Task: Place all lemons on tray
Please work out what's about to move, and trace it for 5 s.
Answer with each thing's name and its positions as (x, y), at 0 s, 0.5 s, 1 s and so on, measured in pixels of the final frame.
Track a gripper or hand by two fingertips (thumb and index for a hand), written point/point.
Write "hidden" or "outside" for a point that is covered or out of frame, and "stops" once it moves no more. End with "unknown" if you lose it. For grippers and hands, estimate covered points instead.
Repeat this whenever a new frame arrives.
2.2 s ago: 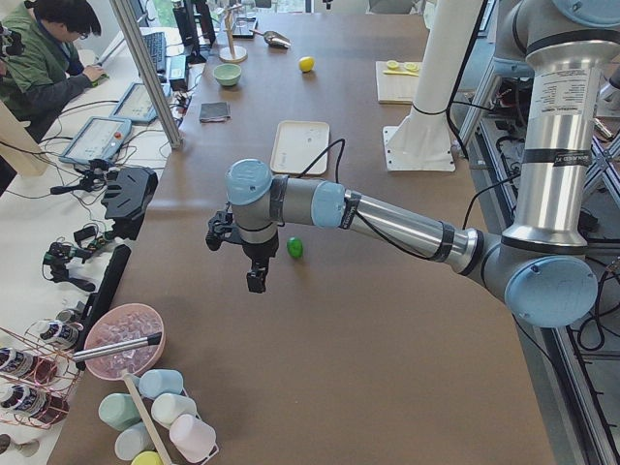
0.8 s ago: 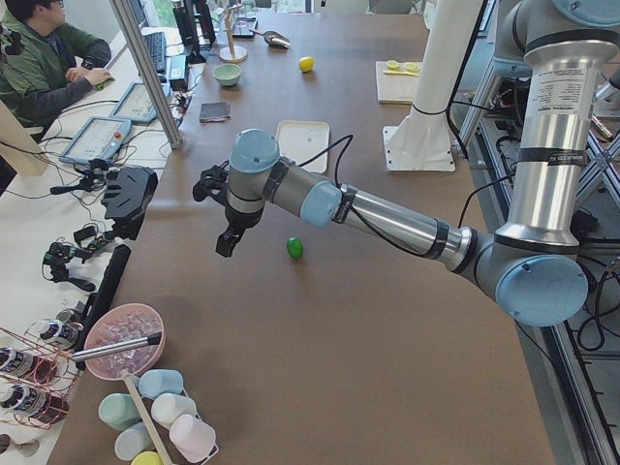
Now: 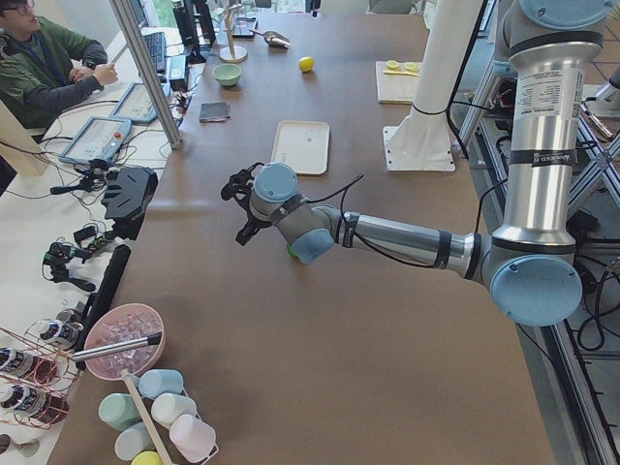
green lime: (294, 248) (294, 248) (294, 248) (294, 248) (295, 242) (296, 234) (298, 211) (301, 182) (304, 156) hidden hidden
hand on the left: (79, 73)/(90, 70) (78, 77)/(86, 76) (77, 80)/(82, 82) (77, 81)/(82, 83) (77, 81)/(82, 83) (77, 81)/(82, 83) (77, 82)/(82, 84) (77, 82)/(82, 84) (77, 82)/(81, 84) (77, 82)/(81, 84) (78, 71)/(84, 72)
hand on the right: (106, 66)/(114, 66) (109, 68)/(118, 67) (112, 70)/(122, 69) (112, 70)/(121, 69) (112, 70)/(121, 70) (112, 71)/(121, 71) (112, 71)/(122, 70) (113, 70)/(124, 69) (115, 69)/(126, 69) (117, 71)/(128, 71) (107, 64)/(119, 64)
robot's left gripper: (252, 237)/(271, 214) (273, 240)/(288, 220) (273, 253)/(288, 234) (277, 251)/(294, 232) (282, 256)/(298, 238) (288, 246)/(298, 234) (282, 201)/(290, 189) (296, 160)/(302, 148) (291, 154)/(300, 136) (277, 171)/(288, 150) (274, 183)/(287, 162)
robot's right gripper: (311, 23)/(309, 16) (309, 39)/(309, 31) (309, 41)/(308, 32) (309, 41)/(308, 32) (309, 41)/(308, 32) (309, 41)/(308, 32) (309, 41)/(308, 32) (309, 43)/(308, 33) (308, 44)/(306, 35) (309, 46)/(306, 36) (305, 57)/(301, 48)

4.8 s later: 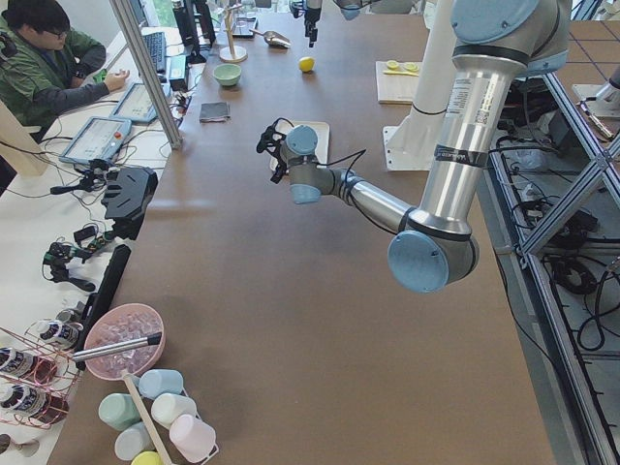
yellow lemon: (306, 64) (306, 64) (306, 64) (305, 63) (304, 64) (300, 87) (297, 103) (294, 119) (293, 129) stops
hand on the left: (77, 82)/(81, 84) (80, 58)/(86, 57) (72, 47)/(80, 44) (57, 46)/(65, 42) (42, 44)/(51, 40) (37, 40)/(43, 36) (36, 40)/(43, 36) (36, 40)/(43, 37) (37, 41)/(44, 38) (40, 43)/(47, 39) (45, 45)/(53, 41)
hand on the right: (118, 73)/(129, 72) (93, 53)/(105, 54) (71, 45)/(84, 45) (51, 45)/(65, 43) (32, 44)/(46, 41) (26, 39)/(36, 36) (24, 39)/(35, 37) (23, 40)/(35, 38) (24, 42)/(37, 39) (28, 44)/(41, 41) (35, 46)/(48, 43)
robot's left gripper: (274, 181)/(287, 160) (274, 183)/(286, 163) (273, 184)/(286, 163) (274, 184)/(286, 163) (274, 183)/(287, 162) (274, 182)/(286, 161) (274, 182)/(287, 161) (274, 182)/(286, 161) (274, 183)/(287, 162) (270, 186)/(283, 166) (246, 206)/(264, 187)
robot's right gripper: (308, 51)/(304, 41) (305, 62)/(300, 52) (307, 67)/(301, 56) (308, 70)/(303, 62) (303, 69)/(300, 62) (297, 92)/(300, 85) (298, 112)/(302, 105) (295, 126)/(300, 119) (292, 114)/(299, 103) (297, 71)/(298, 58) (301, 35)/(298, 24)

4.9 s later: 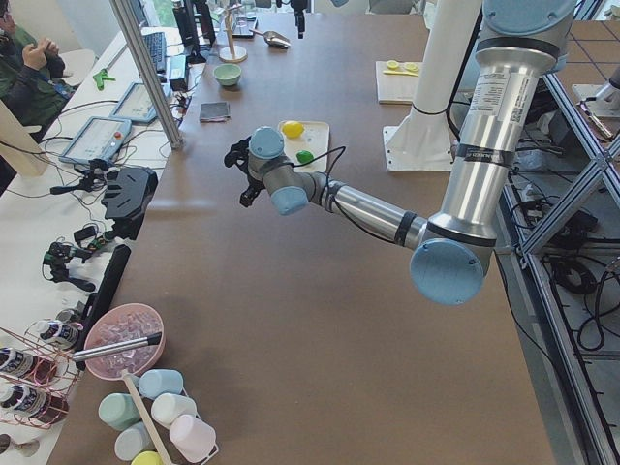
hand on the left: (43, 45)/(50, 41) (60, 49)/(66, 44) (66, 58)/(72, 56) (71, 69)/(77, 68) (75, 79)/(81, 81) stops
hand on the right: (32, 46)/(45, 43) (52, 48)/(63, 46) (70, 54)/(82, 52) (89, 61)/(100, 59) (107, 68)/(119, 65) stops
robot's left gripper: (250, 202)/(267, 183) (228, 226)/(250, 207) (216, 258)/(240, 235) (246, 313)/(264, 283) (259, 324)/(267, 291) (266, 321)/(274, 288) stops
robot's right gripper: (299, 40)/(296, 28) (318, 14)/(313, 5) (325, 11)/(321, 2) stops

